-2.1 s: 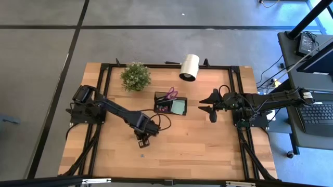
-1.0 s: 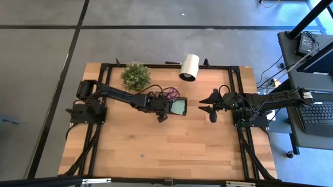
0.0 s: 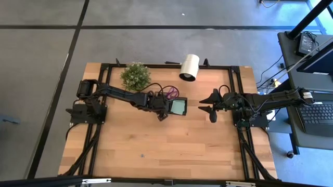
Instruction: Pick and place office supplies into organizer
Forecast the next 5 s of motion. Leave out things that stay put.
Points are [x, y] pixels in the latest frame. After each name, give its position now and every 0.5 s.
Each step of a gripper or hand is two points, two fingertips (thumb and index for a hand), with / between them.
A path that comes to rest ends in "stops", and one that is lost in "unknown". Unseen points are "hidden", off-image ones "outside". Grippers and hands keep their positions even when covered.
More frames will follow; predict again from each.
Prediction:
robot's left gripper: [161, 104]/[163, 107] [162, 117]/[162, 121] [154, 145]/[152, 151] [147, 153]/[146, 159] [143, 153]/[142, 159] [142, 153]/[141, 159] [142, 152]/[141, 157] [143, 152]/[142, 157] [143, 153]/[142, 155] [149, 153]/[148, 154] [164, 125]/[164, 127]

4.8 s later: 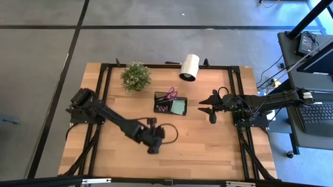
robot's left gripper: [161, 137]/[161, 138] [164, 112]/[165, 114] [163, 106]/[164, 108] [163, 104]/[164, 107] [163, 100]/[165, 103] [150, 94]/[151, 97] [136, 90]/[137, 93] [127, 88]/[128, 91] [125, 89]/[125, 92] [130, 94]/[131, 97] [131, 95]/[131, 97]
robot's right gripper: [198, 108]/[199, 103] [198, 108]/[199, 103] [198, 108]/[199, 103] [198, 108]/[199, 103] [198, 107]/[199, 102] [205, 101]/[205, 96] [211, 95]/[212, 90] [213, 96]/[213, 91] [213, 96]/[214, 92] [213, 97]/[214, 92] [210, 98]/[210, 93]

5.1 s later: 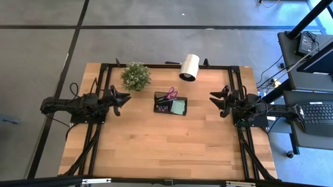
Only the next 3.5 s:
human hand: outside outside outside outside outside [321, 153]/[317, 151] [313, 143]/[310, 143] [306, 134]/[303, 135]

